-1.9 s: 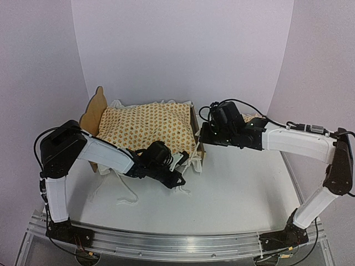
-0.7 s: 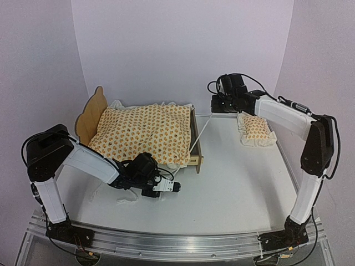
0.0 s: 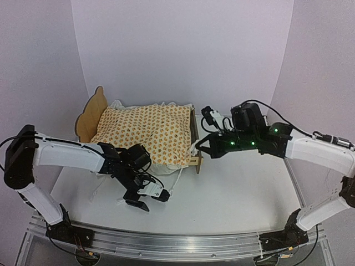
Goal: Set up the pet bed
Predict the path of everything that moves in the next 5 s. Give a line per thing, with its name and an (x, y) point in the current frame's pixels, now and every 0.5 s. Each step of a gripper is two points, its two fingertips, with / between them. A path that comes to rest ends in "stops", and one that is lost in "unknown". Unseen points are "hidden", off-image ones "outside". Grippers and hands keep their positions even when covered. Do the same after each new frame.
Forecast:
wooden pet bed frame: (136, 136) (136, 136) (136, 136) (136, 136) (136, 136) (136, 136) (136, 136) (137, 137) (136, 144) (136, 155) (146, 159)
large orange-patterned cushion with ties: (143, 139) (143, 139) (143, 139) (144, 137) (146, 136) (146, 137) (146, 140) (146, 141) (144, 150) (141, 163) (149, 167)
robot's left gripper: (156, 196)/(148, 210) (119, 159)/(119, 174) (86, 153)/(95, 167) (88, 161)/(97, 173) (92, 154)/(92, 155) (90, 157)/(90, 159) (94, 144)/(97, 163) (89, 98)/(103, 112) (84, 97)/(98, 110) (93, 112)/(97, 116) (115, 108)/(116, 108)
robot's right gripper: (197, 146)/(197, 146) (206, 208)/(213, 207) (191, 134)/(205, 136) (180, 151)/(193, 151) (192, 147)/(192, 147) (194, 141)/(195, 141) (193, 129)/(203, 131) (195, 132)/(200, 133) (204, 149)/(205, 149) (198, 158)/(211, 160) (216, 124)/(228, 126)

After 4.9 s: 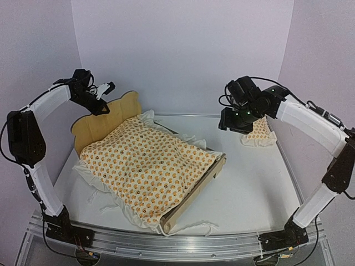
wooden pet bed frame: (143, 160) (171, 155) (171, 155) (167, 152) (163, 147) (158, 143) (154, 142) (150, 143) (146, 144) (171, 145) (181, 144)
large orange-patterned cushion with ties: (146, 168) (169, 160) (169, 160) (164, 155) (158, 149) (152, 142) (147, 141) (142, 142) (138, 143) (163, 139) (174, 137)
robot's left gripper: (108, 111)/(109, 112) (148, 89)/(155, 99) (123, 74)/(131, 87) (109, 180)/(110, 186) (126, 169)/(128, 173) (124, 134)/(127, 138) (113, 110)/(121, 120) (103, 108)/(110, 119) (77, 160)/(83, 169) (93, 156)/(99, 165) (113, 128)/(118, 136)
robot's right gripper: (219, 127)/(232, 130) (199, 134)/(211, 135) (215, 130)/(225, 132) (228, 159)/(238, 161) (223, 167)/(233, 170) (201, 169)/(212, 170) (156, 190)/(167, 188) (194, 109)/(210, 109) (191, 113)/(196, 112) (215, 124)/(216, 124) (243, 142)/(245, 142)

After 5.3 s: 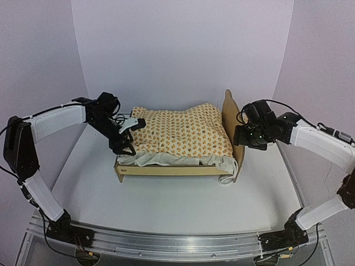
large orange-patterned cushion with ties: (177, 137) (178, 137) (181, 135) stops
robot's left gripper: (132, 141)/(134, 154) (129, 153)/(130, 155) (137, 121)/(137, 121) (139, 118)/(139, 119) (141, 118)/(141, 119) (139, 116)/(139, 116) (139, 115)/(139, 116) (141, 115)/(141, 115) (138, 124)/(138, 124) stops
robot's right gripper: (234, 138)/(252, 142) (242, 89)/(262, 94) (152, 131)/(163, 126) (135, 148)/(140, 146) (139, 140)/(144, 139) (142, 146)/(142, 146) (132, 123)/(132, 123) (124, 118)/(124, 118) (110, 144)/(111, 144) (112, 136)/(112, 136) (116, 141)/(116, 141)

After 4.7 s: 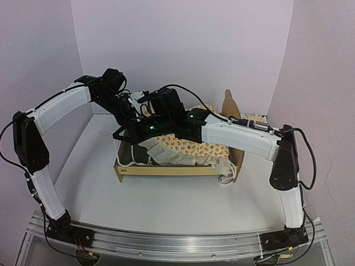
robot's left gripper: (138, 123)/(138, 123) (139, 125)/(139, 125) (136, 123)/(136, 123) (135, 126)/(135, 126) (134, 132)/(134, 132) (130, 131)/(135, 139) (138, 136)/(135, 147) (145, 162)/(141, 175) (140, 176)/(137, 183) (141, 175)/(139, 182) (151, 158)/(148, 167)
robot's right gripper: (114, 137)/(114, 137) (122, 158)/(123, 158) (125, 196)/(129, 189) (133, 157)/(139, 153) (138, 165)/(140, 164) (141, 164)/(141, 164) (139, 157)/(147, 157) (164, 126)/(176, 129) (177, 136)/(190, 139) (175, 137)/(188, 139) (180, 132)/(194, 135)

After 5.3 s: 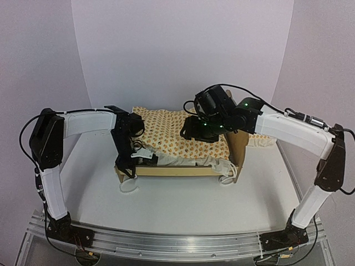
wooden pet bed frame: (184, 145) (187, 142) (190, 139) (191, 141) stops
large orange-patterned cushion with ties: (177, 138) (180, 136) (184, 133) stops
robot's left gripper: (136, 170)/(133, 178) (138, 180)/(136, 184) (147, 169)/(147, 170) (149, 174)/(149, 176) (153, 167)/(151, 178) (152, 141)/(153, 157) (131, 141)/(135, 155) (136, 143)/(136, 143) (129, 142)/(129, 143) (137, 137)/(138, 138) (137, 137)/(138, 138)
robot's right gripper: (181, 134)/(194, 136) (180, 135)/(194, 137) (177, 138)/(191, 139) (179, 148)/(192, 149) (177, 146)/(191, 147) (176, 146)/(189, 147) (168, 149)/(177, 150) (144, 153)/(150, 153) (139, 154)/(143, 154) (138, 159)/(144, 159) (141, 160)/(144, 159)

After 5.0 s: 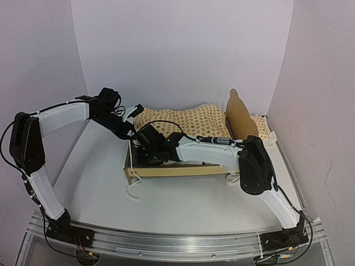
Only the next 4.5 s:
robot's left gripper: (137, 137)/(138, 138) (137, 137)/(138, 138) (138, 138)/(138, 138) (137, 141)/(137, 141) (135, 149)/(136, 149) (135, 149)/(136, 149) (134, 148)/(135, 149) (136, 136)/(136, 145) (153, 162)/(148, 174) (156, 175)/(154, 183)
robot's right gripper: (140, 159)/(145, 159) (148, 163)/(154, 163) (150, 163)/(151, 163) (150, 172)/(150, 172) (146, 167)/(147, 167) (149, 148)/(149, 148) (153, 165)/(155, 164) (146, 156)/(159, 154) (175, 145)/(191, 146) (196, 160)/(212, 163)

